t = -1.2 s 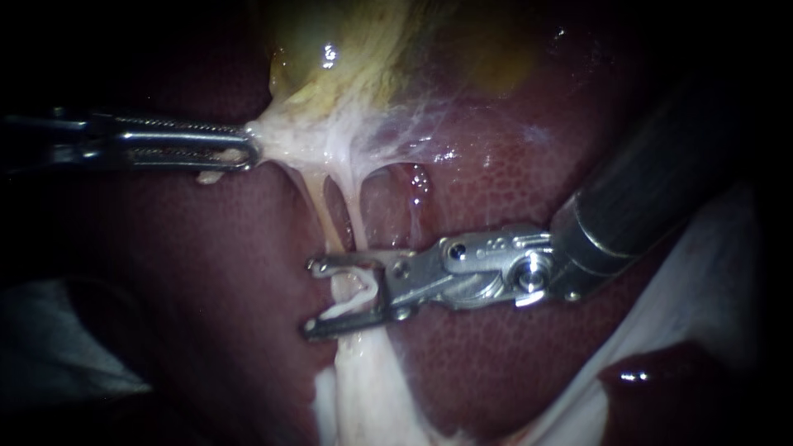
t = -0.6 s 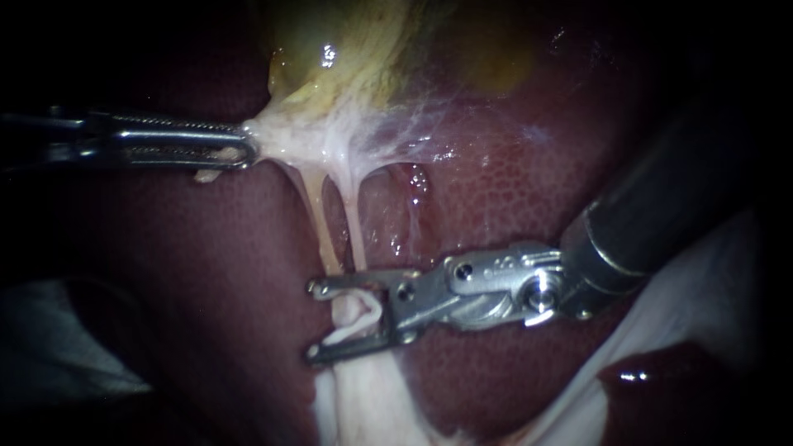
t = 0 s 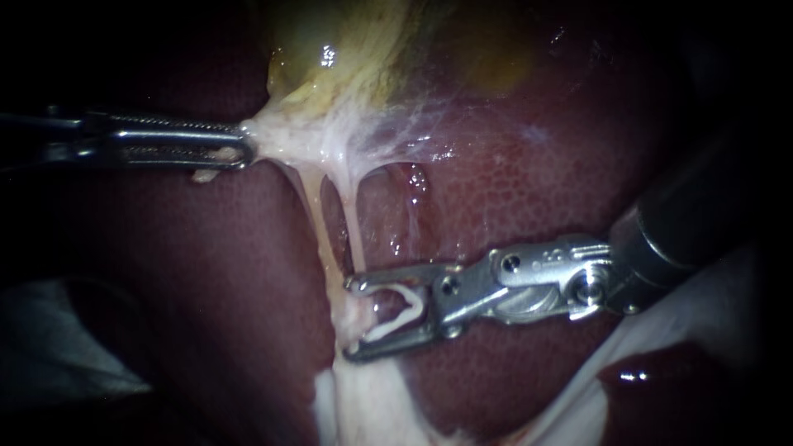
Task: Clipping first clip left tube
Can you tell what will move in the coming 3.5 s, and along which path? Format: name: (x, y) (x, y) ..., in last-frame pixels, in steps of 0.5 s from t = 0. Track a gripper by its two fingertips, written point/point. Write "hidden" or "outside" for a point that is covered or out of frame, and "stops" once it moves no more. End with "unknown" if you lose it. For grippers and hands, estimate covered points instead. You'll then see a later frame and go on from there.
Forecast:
white surgical clip: (390, 313) (383, 294) (375, 274) (358, 287) (340, 300) (327, 314) (320, 327) (314, 339)
yellowish tube (cystic duct): (322, 234) (321, 233) (320, 232) (319, 235) (318, 239) (317, 244) (315, 249) (314, 254)
right gripper: (348, 282)/(347, 354) (343, 266)/(340, 333) (337, 249)/(333, 312) (315, 262)/(314, 327) (292, 276)/(294, 342) (277, 293)/(280, 353) (271, 316)/(274, 357) (266, 339)/(268, 362)

